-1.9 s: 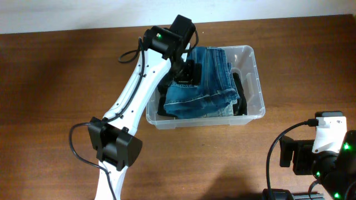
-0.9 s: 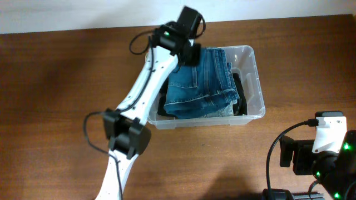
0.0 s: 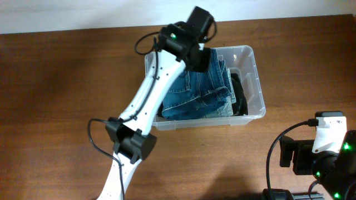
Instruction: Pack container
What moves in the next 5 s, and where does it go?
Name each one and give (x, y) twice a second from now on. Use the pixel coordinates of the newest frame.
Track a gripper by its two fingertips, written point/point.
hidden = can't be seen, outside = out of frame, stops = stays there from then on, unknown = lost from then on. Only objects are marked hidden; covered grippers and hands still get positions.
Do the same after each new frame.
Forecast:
robot's left gripper: (195, 65)/(205, 66) (213, 87)/(223, 89) (206, 91)/(215, 93) (199, 93)/(208, 94) (202, 54)/(214, 55) (200, 56)/(208, 57) (196, 63)/(203, 64) (201, 78)/(209, 80) (208, 97)/(215, 99) (199, 95)/(213, 99) (183, 89)/(214, 98)

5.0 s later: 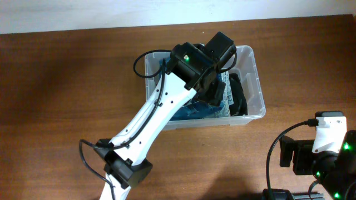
robot's left gripper: (183, 89)/(214, 98) (185, 91)/(216, 101) (201, 91)/(227, 110) (170, 105)/(197, 127) (124, 116)/(153, 126) (110, 128)/(139, 135) (101, 129)/(131, 133) (100, 130)/(129, 136) (99, 126)/(129, 132) stops

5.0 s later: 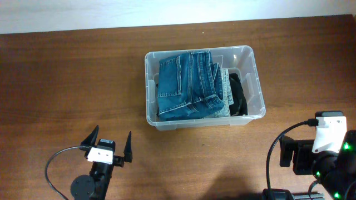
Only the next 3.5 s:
robot's right gripper: (281, 137)/(320, 135) (281, 137)/(320, 136) (283, 132)/(325, 130) (246, 123)/(277, 113) (240, 123)/(268, 113) (242, 123)/(271, 115) (251, 120)/(280, 118) (251, 120)/(281, 118)

